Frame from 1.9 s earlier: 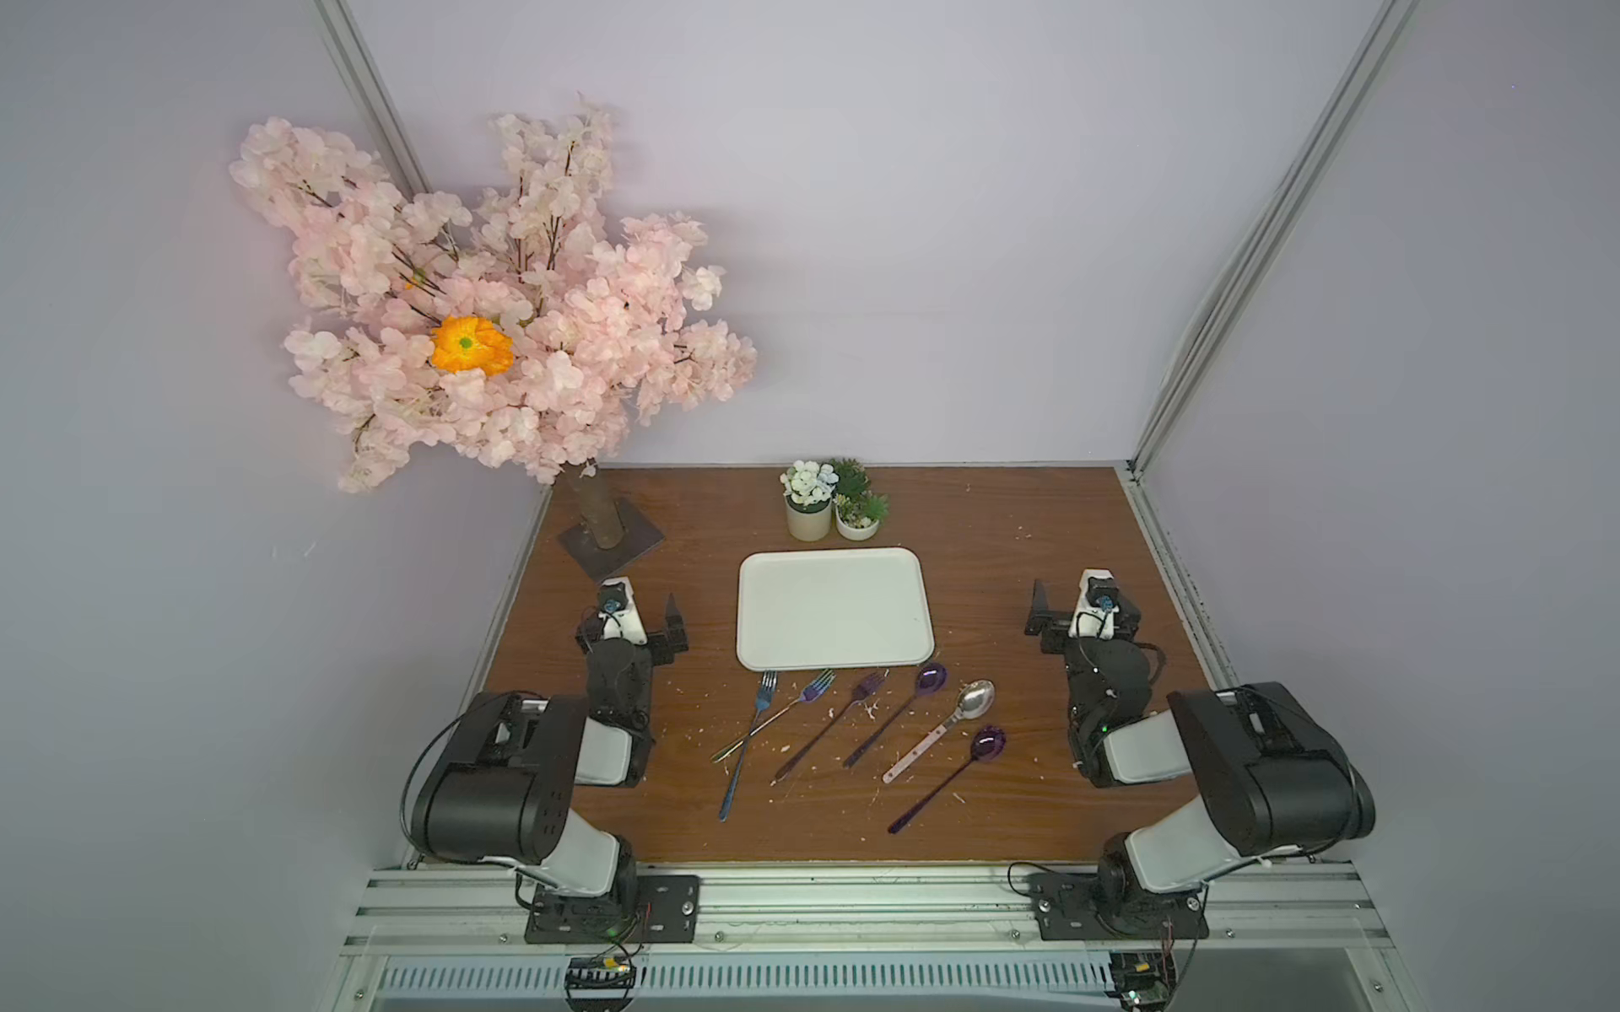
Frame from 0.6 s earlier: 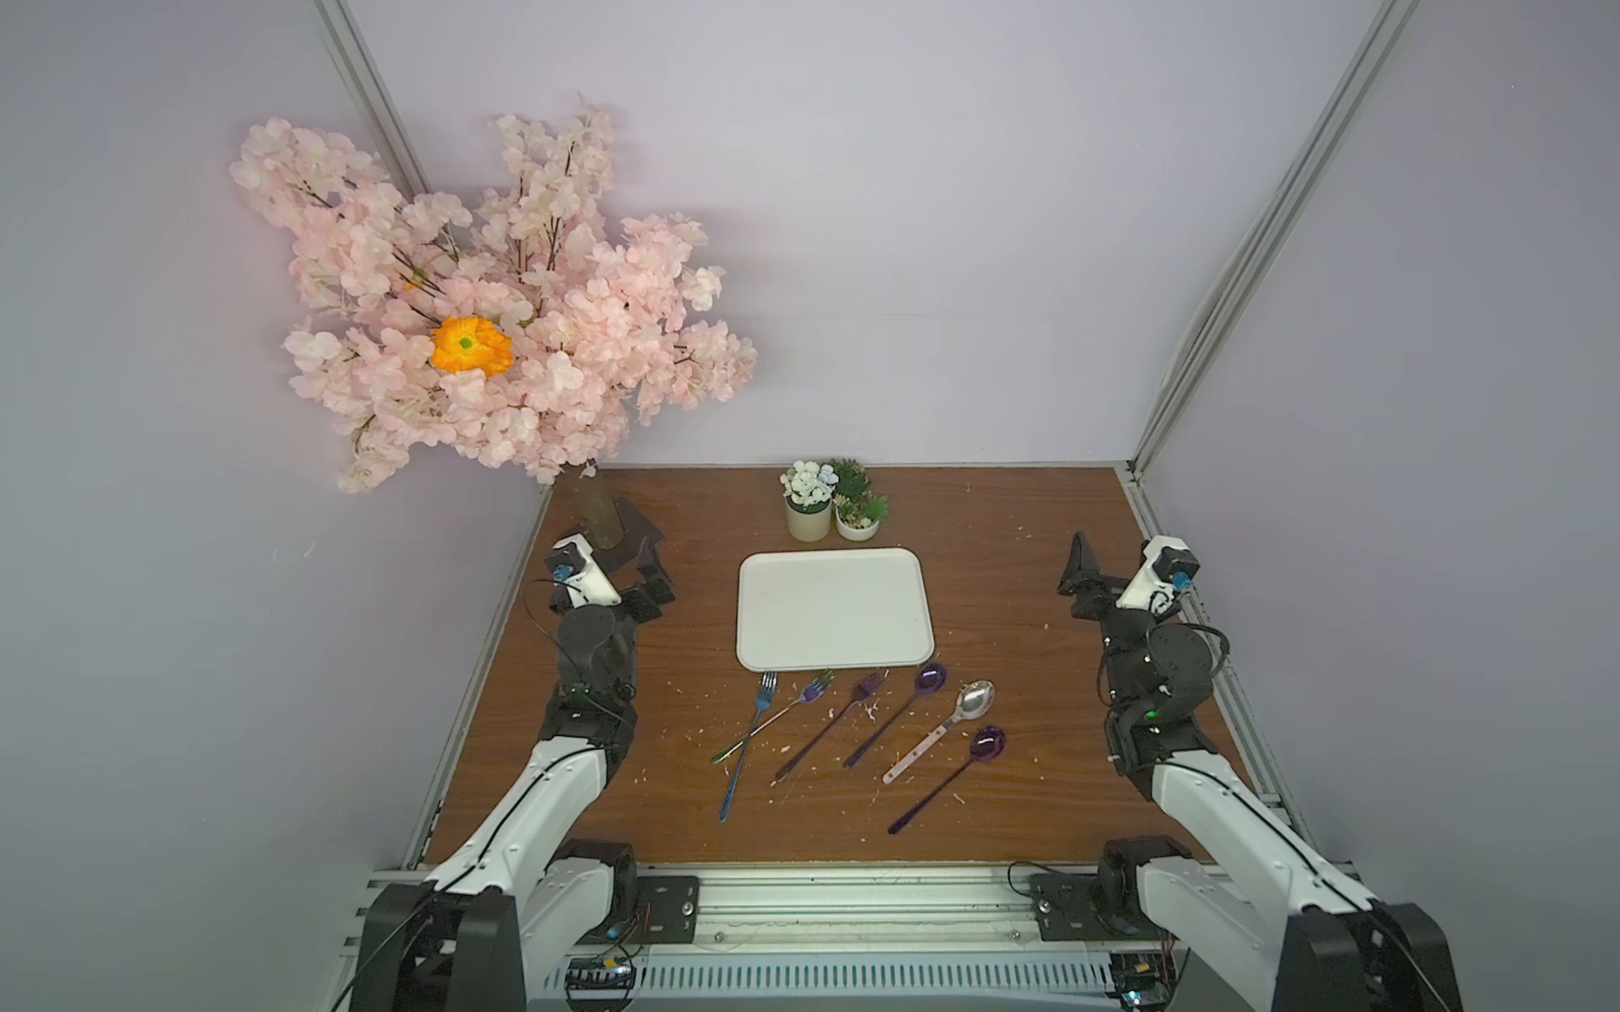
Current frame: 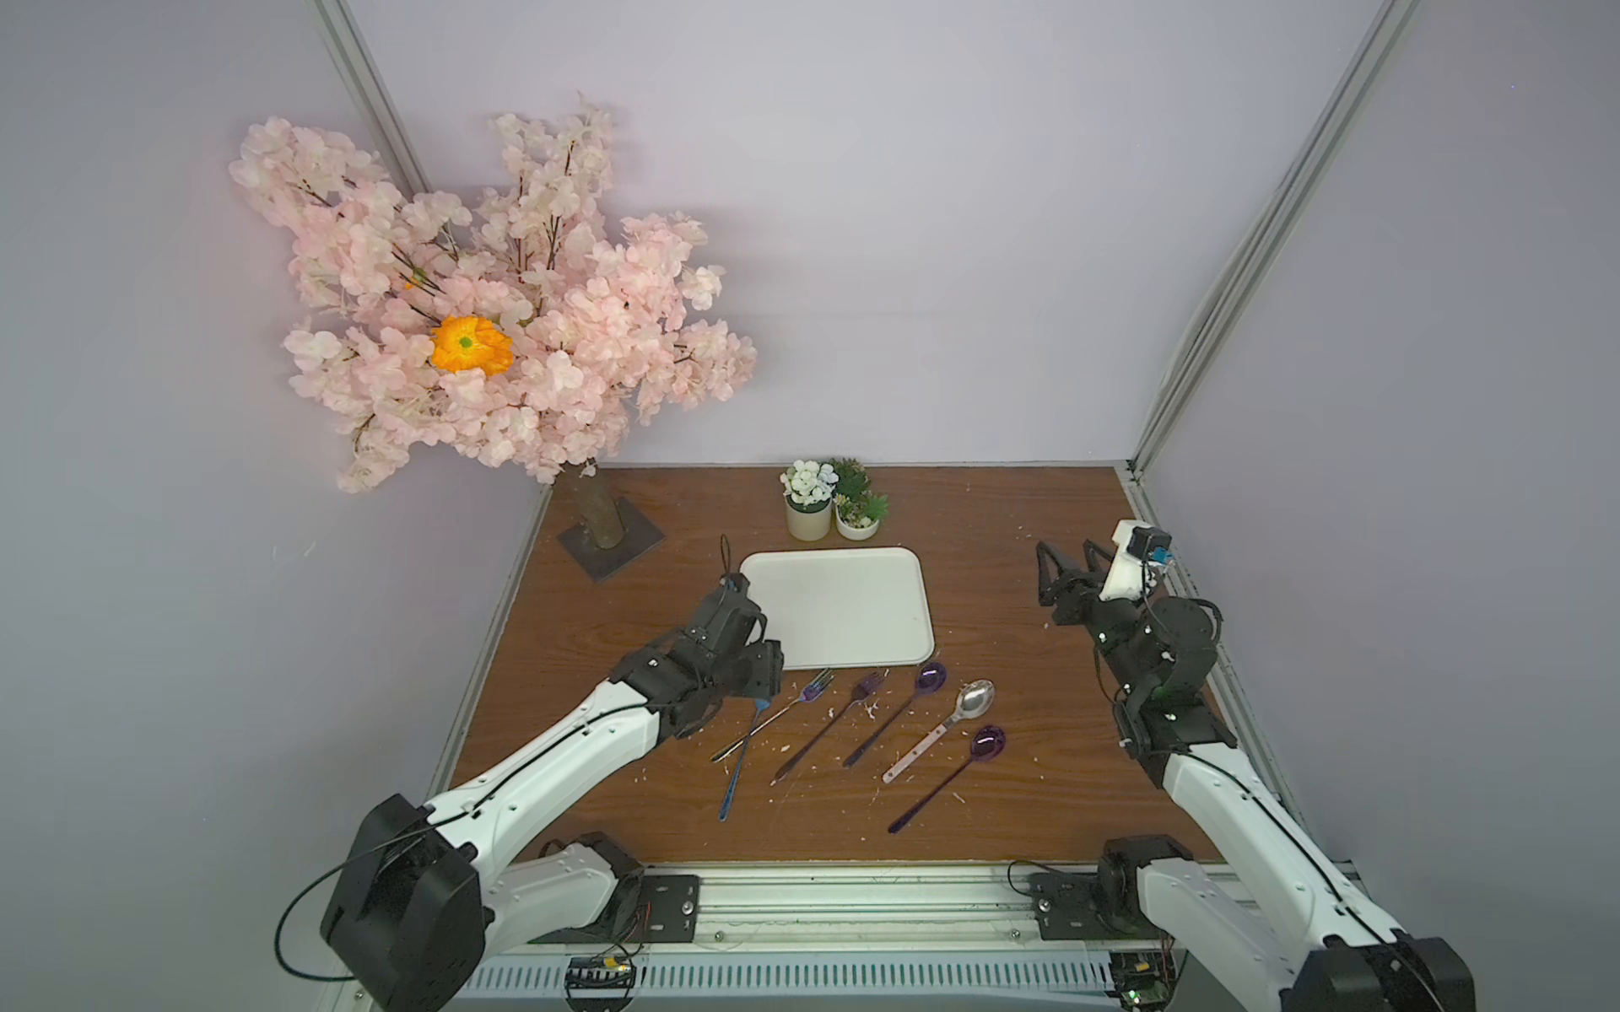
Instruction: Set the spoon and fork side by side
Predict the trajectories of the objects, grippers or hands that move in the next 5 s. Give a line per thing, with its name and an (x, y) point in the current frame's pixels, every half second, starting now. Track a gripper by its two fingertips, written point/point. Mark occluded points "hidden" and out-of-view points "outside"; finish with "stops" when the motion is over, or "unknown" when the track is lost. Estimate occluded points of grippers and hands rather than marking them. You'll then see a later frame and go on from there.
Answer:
blue fork: (747, 741) (747, 741) (747, 741) (746, 741) (745, 743) (750, 730) (765, 694) (765, 615) stops
robot's left gripper: (743, 659)/(783, 661) (767, 707)/(802, 716) (746, 719)/(769, 722) (743, 715)/(759, 718) (748, 715)/(757, 717) (753, 716)/(753, 716) (762, 703)/(762, 703) (774, 584)/(774, 584) (762, 590)/(762, 590) stops

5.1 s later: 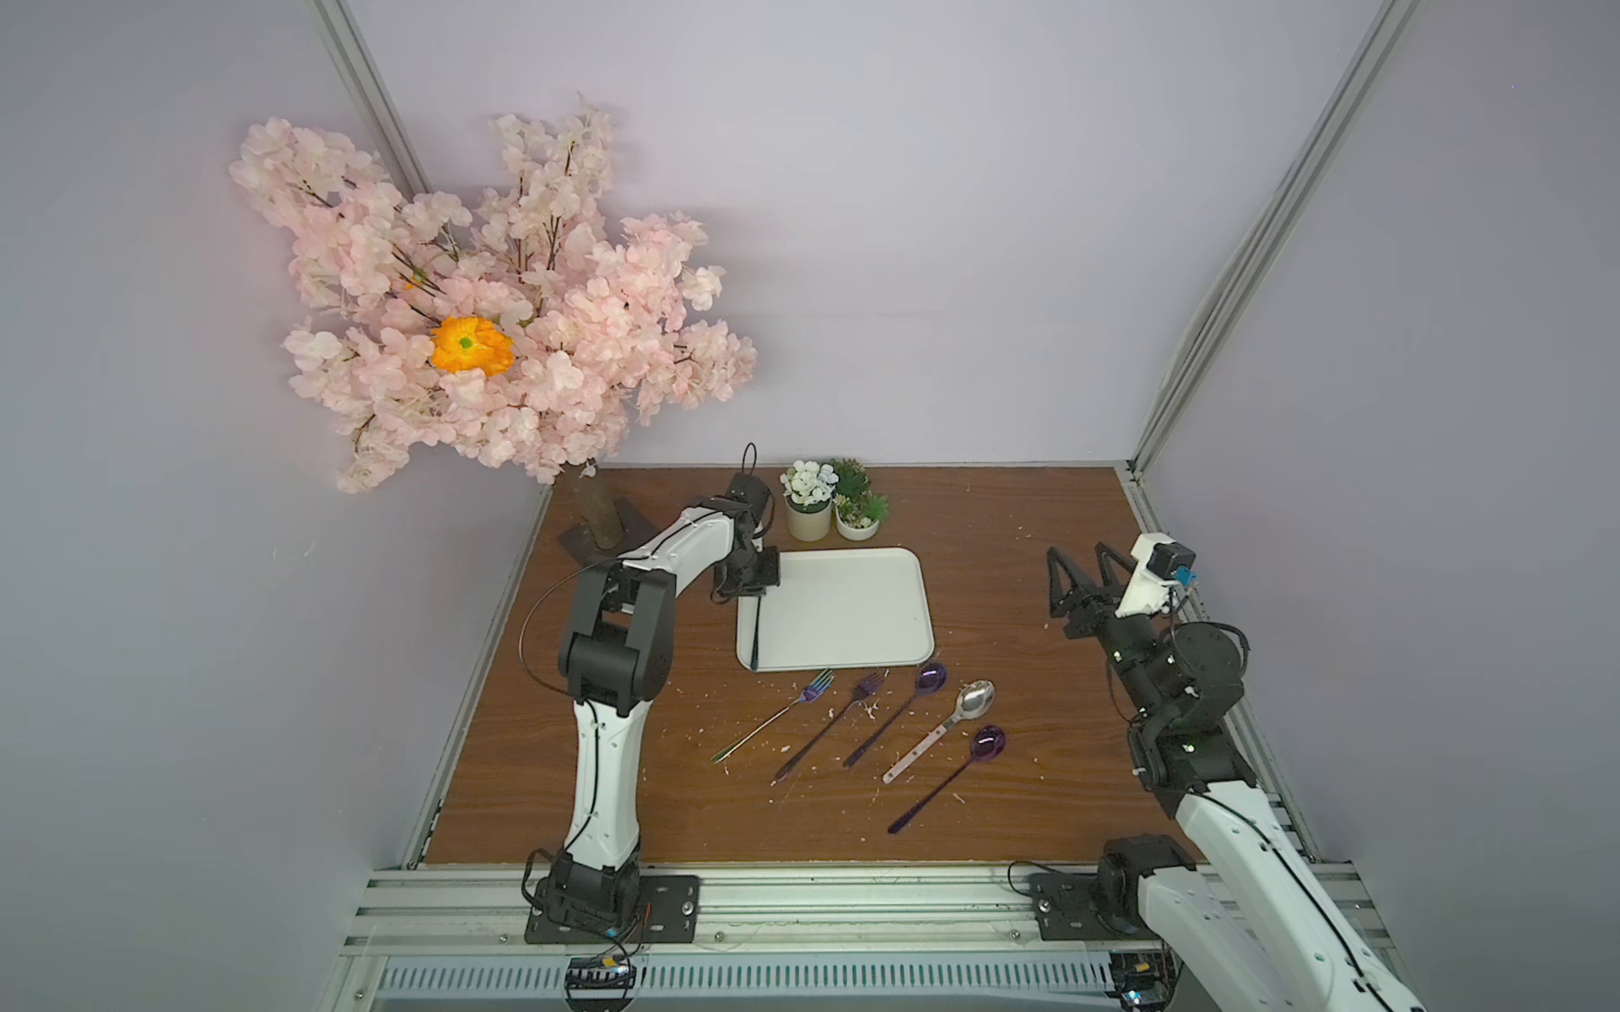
dark purple spoon: (899, 711) (899, 711) (899, 711) (899, 711) (899, 711) (899, 711) (899, 711) (899, 711) (894, 708) (899, 709) (858, 642)
robot's left gripper: (762, 592)/(762, 592) (752, 591)/(762, 590) (745, 579)/(767, 576) (744, 577)/(777, 577) (831, 694)/(864, 719) (891, 687)/(917, 710) (895, 703)/(916, 720) (895, 704)/(906, 713) (895, 706)/(899, 710) (898, 715)/(898, 715) (886, 641)/(886, 641)

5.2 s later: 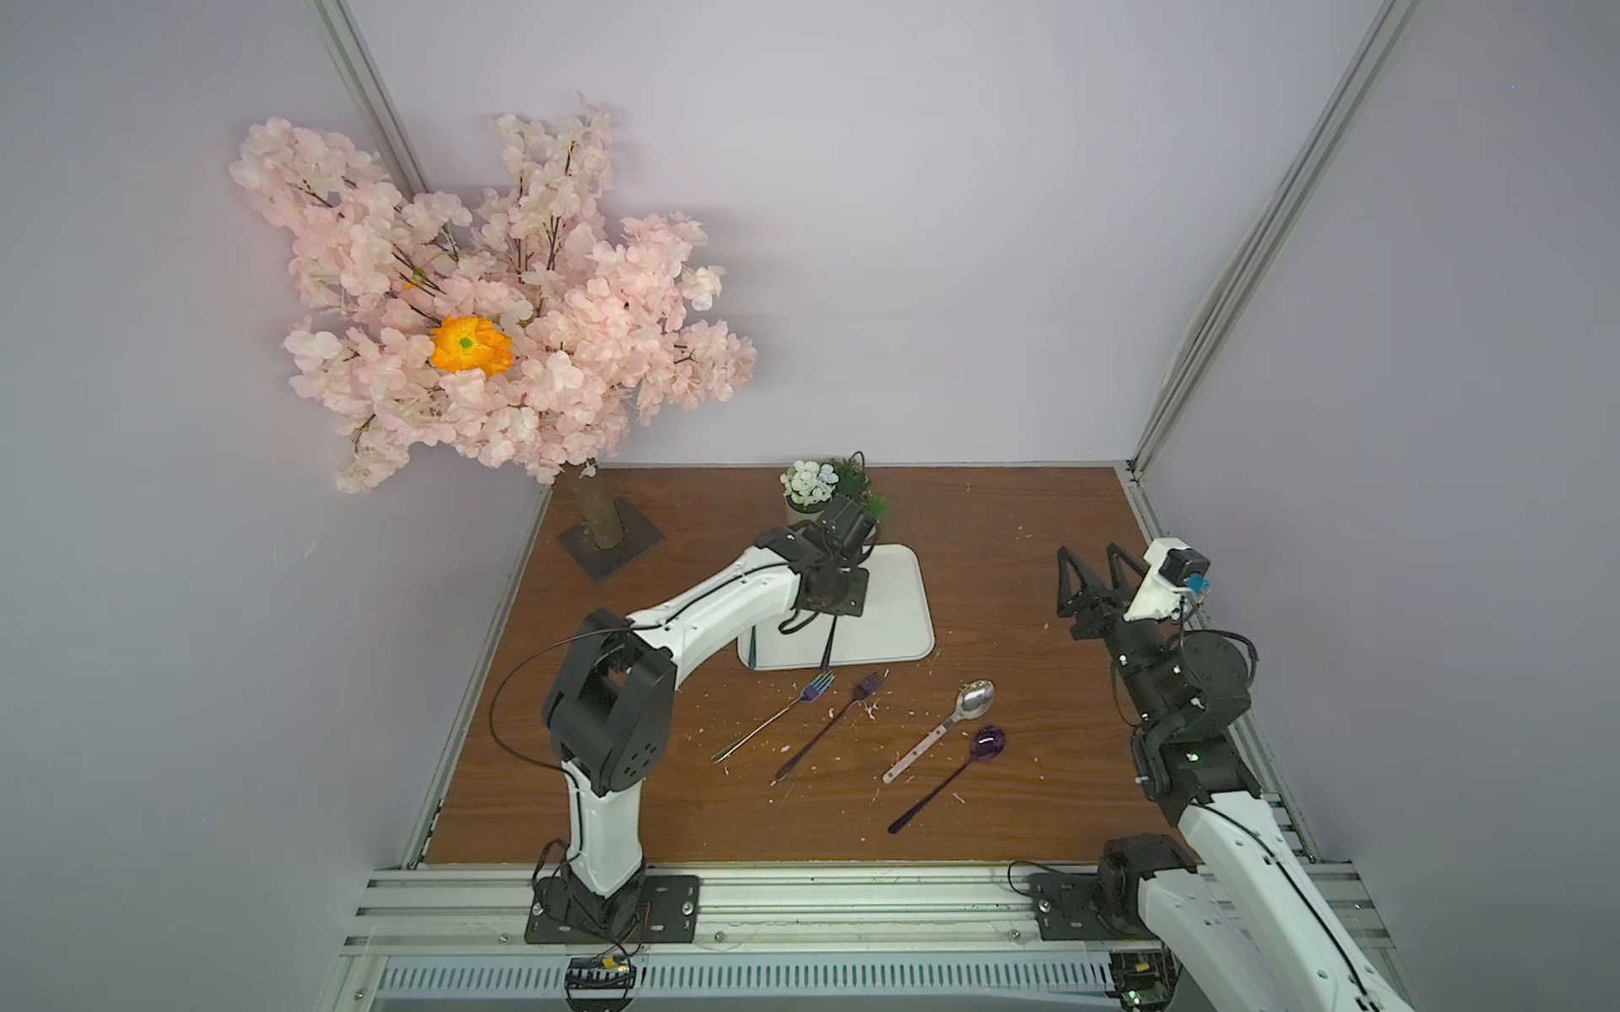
dark purple spoon: (835, 607) (793, 605) (781, 608) stops
robot's left gripper: (845, 599)/(845, 599) (796, 597)/(796, 597) (783, 601)/(783, 601) (779, 607)/(779, 607) (778, 605)/(779, 605) (772, 605)/(780, 604) (767, 581)/(796, 579) (806, 629)/(848, 644) (825, 712)/(859, 743) (806, 687)/(832, 706) (767, 711)/(792, 725)
robot's right gripper: (1067, 547)/(1110, 547) (1073, 546)/(1116, 546) (1075, 547)/(1119, 546) (1077, 547)/(1121, 546) (1078, 547)/(1122, 546) (1076, 549)/(1120, 548) (1075, 549)/(1119, 549) (1075, 547)/(1118, 550) (1091, 522)/(1135, 529) stops

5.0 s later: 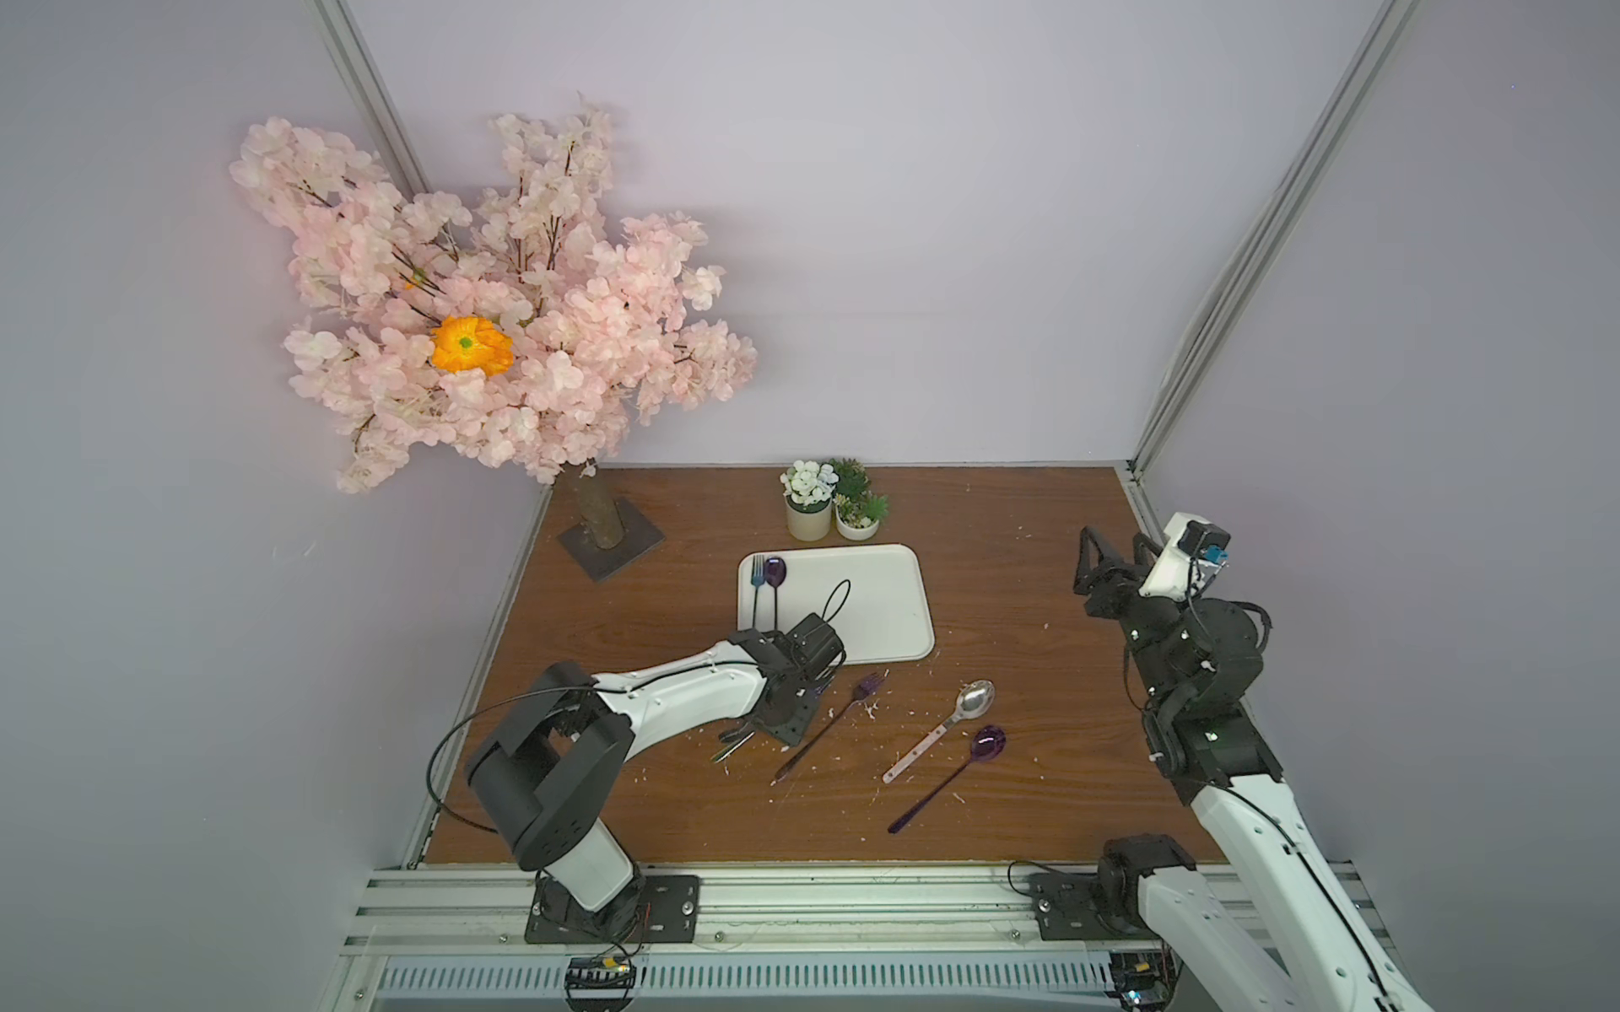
iridescent fork: (777, 716) (782, 722) (791, 724) (810, 679) (834, 605) (828, 606) stops
robot's left gripper: (767, 711)/(792, 725) (786, 721)/(795, 727) (793, 726)/(793, 726) (825, 671)/(825, 671) (831, 589)/(831, 589) (829, 604)/(829, 604) (820, 602)/(820, 602) (816, 602)/(817, 602) (814, 605)/(819, 604) (805, 599)/(829, 595) (831, 582)/(874, 589)

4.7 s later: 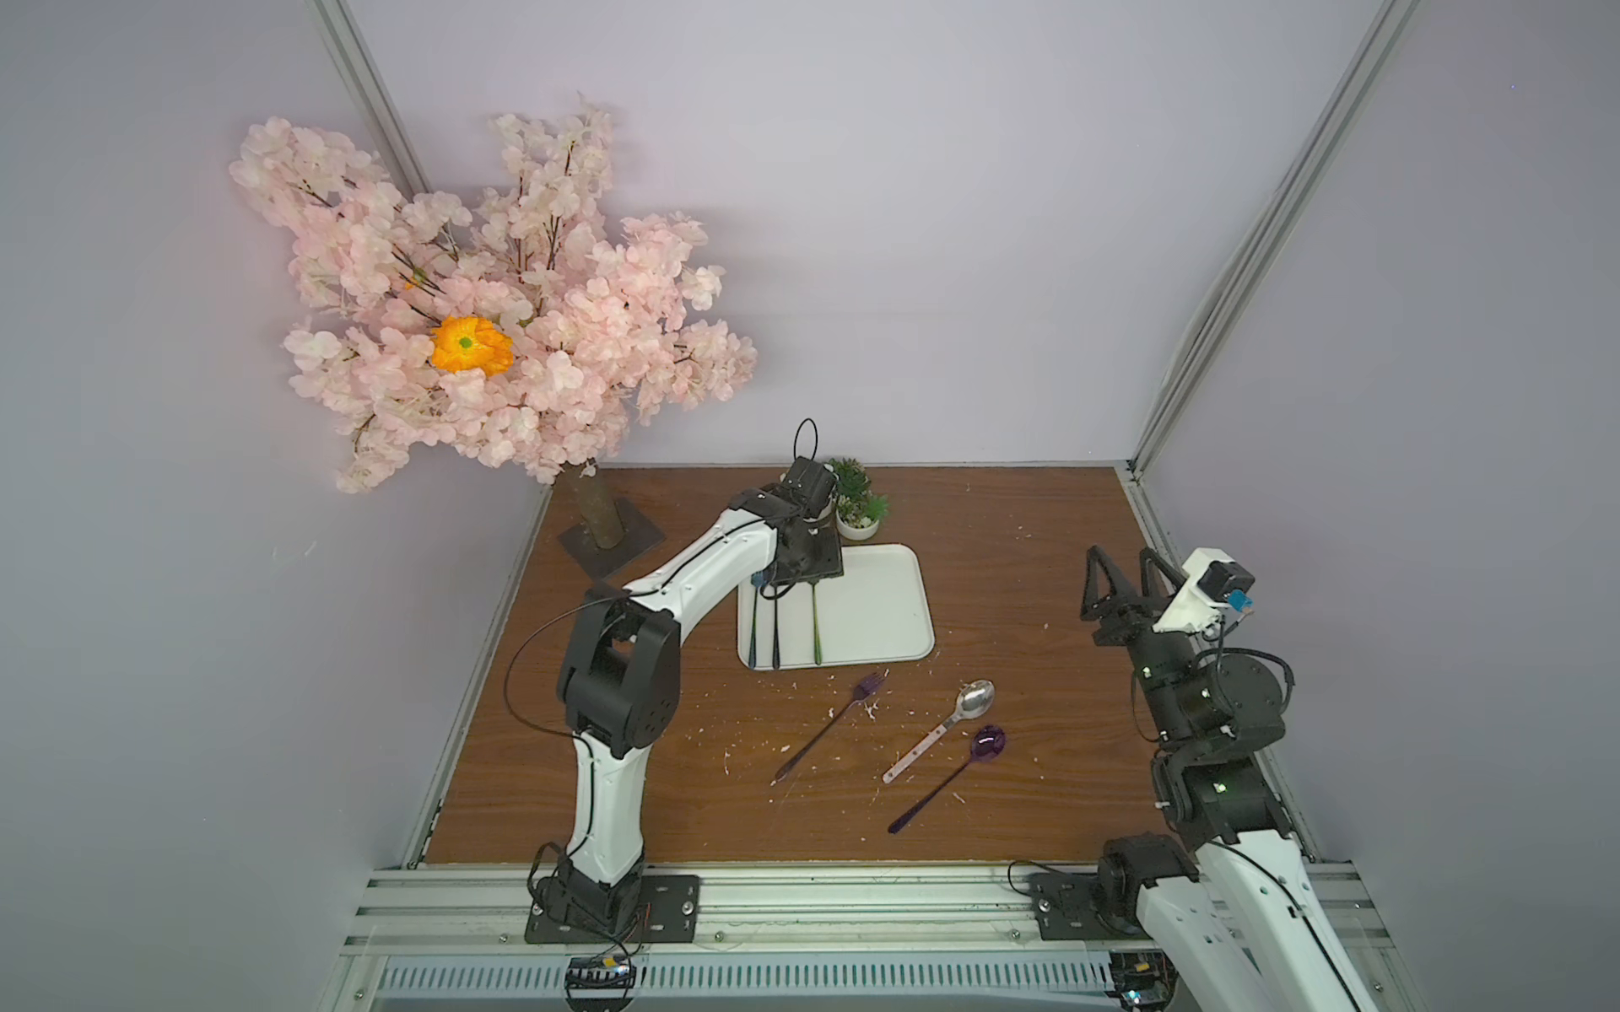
silver spoon with pink handle: (939, 731) (939, 731) (939, 731) (939, 731) (940, 731) (941, 720) (934, 662) (882, 622) (843, 600) stops
robot's left gripper: (807, 574)/(840, 569) (864, 678)/(904, 707) (905, 729)/(937, 761) (921, 724)/(944, 748) (927, 736)/(940, 749) (935, 740)/(938, 743) (930, 675)/(933, 678) (842, 614)/(846, 614) stops
robot's right gripper: (1096, 548)/(1141, 552) (1105, 537)/(1150, 544) (1127, 516)/(1171, 528) (1136, 518)/(1181, 529) (1137, 523)/(1183, 534) (1142, 524)/(1189, 536) (1156, 531)/(1203, 544) (1163, 533)/(1209, 545) (1170, 541)/(1216, 553) stops

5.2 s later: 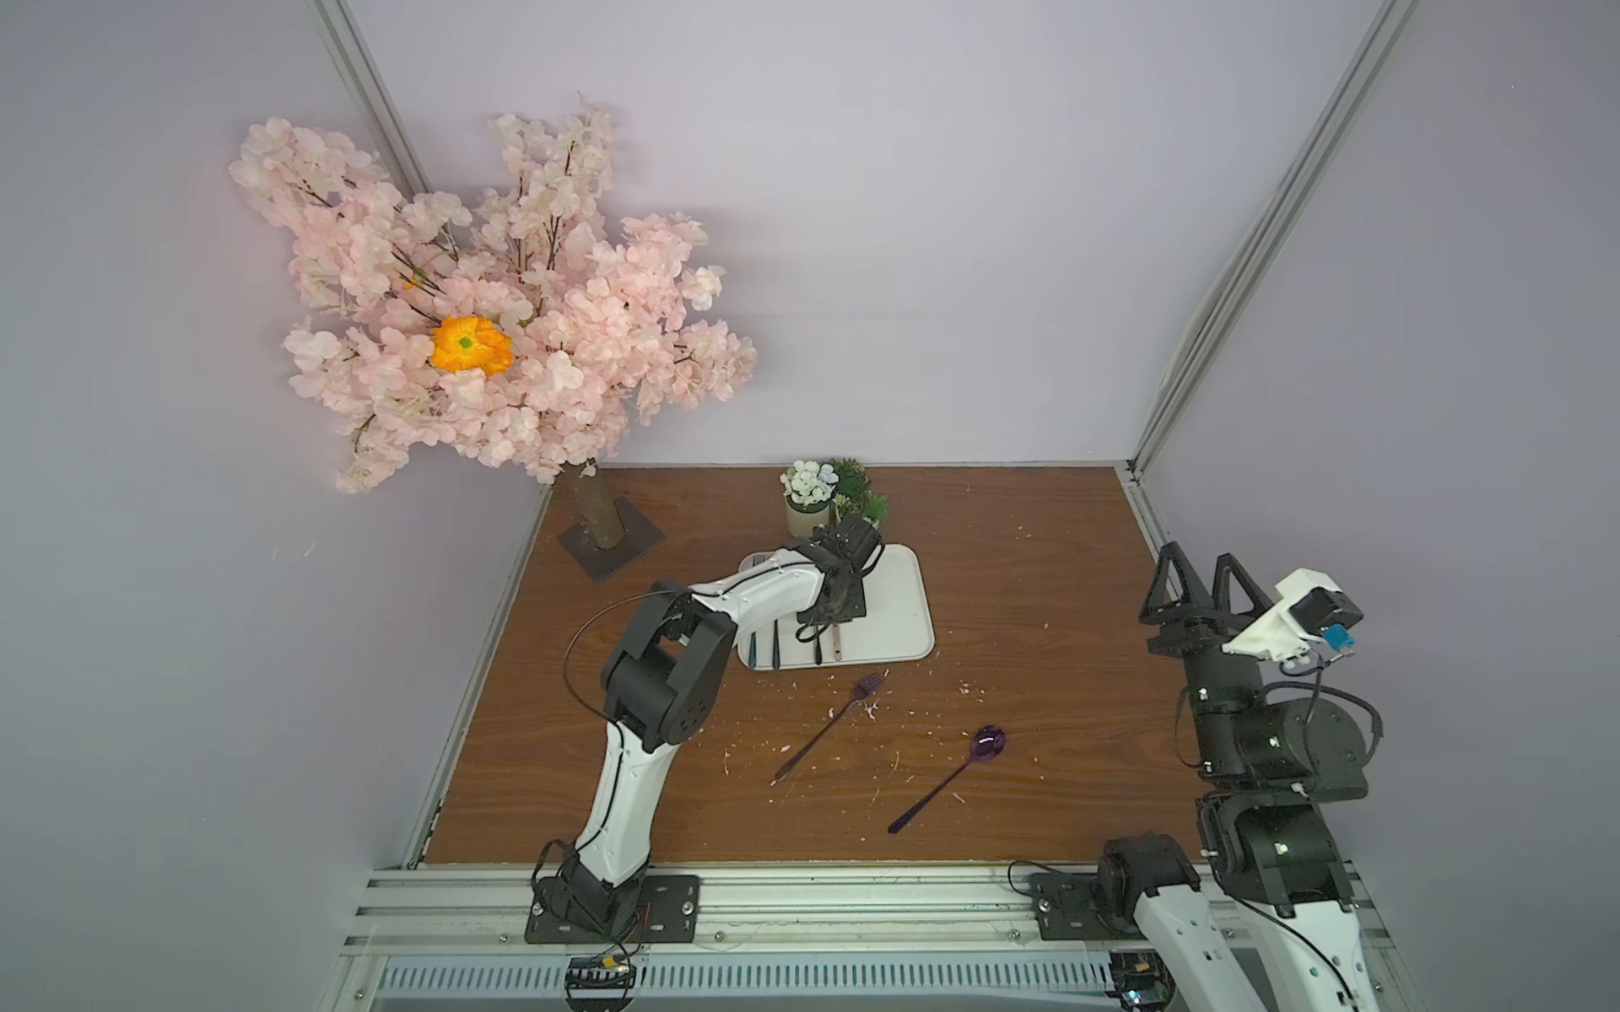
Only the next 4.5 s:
purple fork: (830, 724) (830, 724) (830, 724) (830, 724) (830, 724) (832, 724) (843, 729) (852, 707) (868, 657) (882, 617)
robot's left gripper: (832, 610)/(839, 609) (828, 611)/(844, 609) (828, 562)/(865, 559) (810, 701)/(849, 718) (841, 711)/(869, 729) (849, 704)/(867, 716) (863, 710)/(863, 710) (875, 716)/(875, 716) (870, 653)/(870, 653) (891, 586)/(891, 586)
robot's right gripper: (1171, 546)/(1218, 558) (1173, 545)/(1220, 558) (1159, 542)/(1205, 554) (1088, 549)/(1125, 558) (1091, 543)/(1121, 552) (1092, 544)/(1123, 553) (1094, 546)/(1124, 554) (1094, 551)/(1122, 558) (1020, 609)/(1037, 604) (904, 660)/(918, 652)

